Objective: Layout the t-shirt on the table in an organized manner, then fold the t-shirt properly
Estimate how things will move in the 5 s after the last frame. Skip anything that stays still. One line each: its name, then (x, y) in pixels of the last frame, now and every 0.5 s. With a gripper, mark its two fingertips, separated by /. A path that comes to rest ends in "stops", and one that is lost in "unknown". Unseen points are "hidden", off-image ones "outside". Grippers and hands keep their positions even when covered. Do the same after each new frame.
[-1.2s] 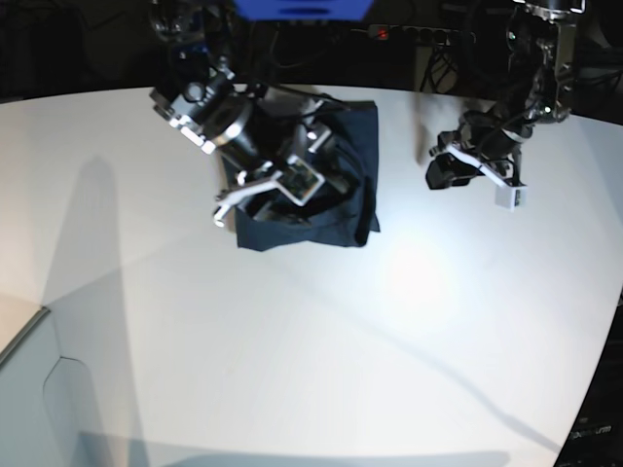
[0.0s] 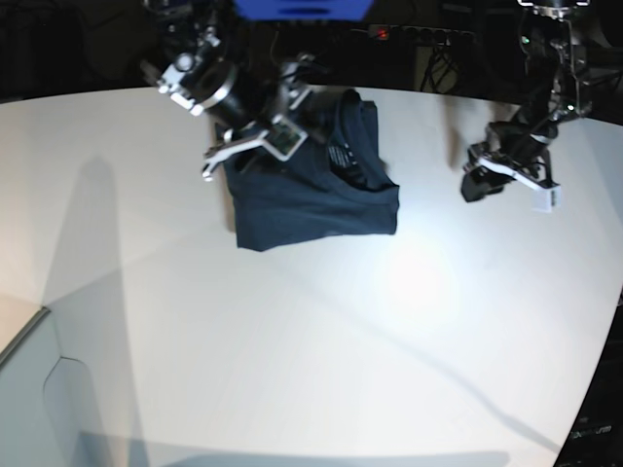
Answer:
dark navy t-shirt: (311, 173) (311, 173) (304, 176) (299, 178) (293, 183) (282, 190) (246, 202) (209, 213) (211, 215) (211, 216) (217, 215)
robot's left gripper: (485, 192)/(469, 197) (423, 184)/(387, 193) (384, 165)/(351, 178) (353, 174)/(323, 178) (338, 181)/(330, 183) (333, 201)/(328, 200) (293, 255)/(288, 251) (243, 255)/(240, 248) (203, 291)/(195, 263) (376, 311)/(353, 293) (510, 235)/(485, 230)
robot's right gripper: (325, 135)/(300, 165) (265, 168)/(236, 194) (266, 168)/(237, 194) (262, 189)/(235, 212) (248, 205)/(247, 206) (172, 248)/(171, 248) (97, 222)/(95, 222) (67, 183)/(66, 183) (71, 174)/(70, 174) (80, 214)/(79, 214) (153, 189)/(152, 189)

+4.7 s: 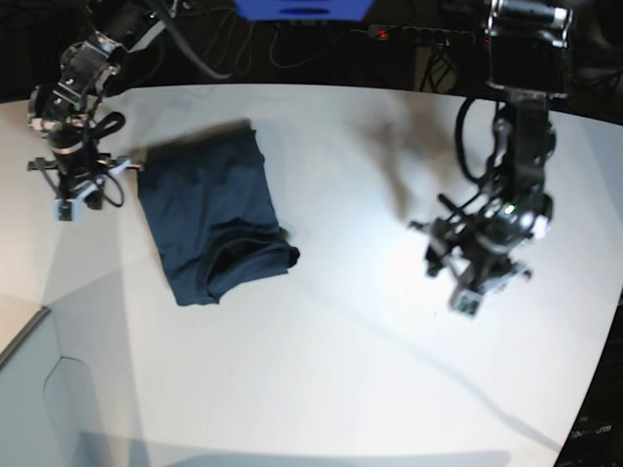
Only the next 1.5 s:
robot's left gripper: (452, 288)/(426, 276) (506, 223)/(481, 218) (499, 174)/(481, 170) (460, 38)/(460, 38)
robot's right gripper: (97, 206)/(96, 206) (156, 181)/(155, 181) (104, 154)/(103, 154) (117, 39)/(116, 39)

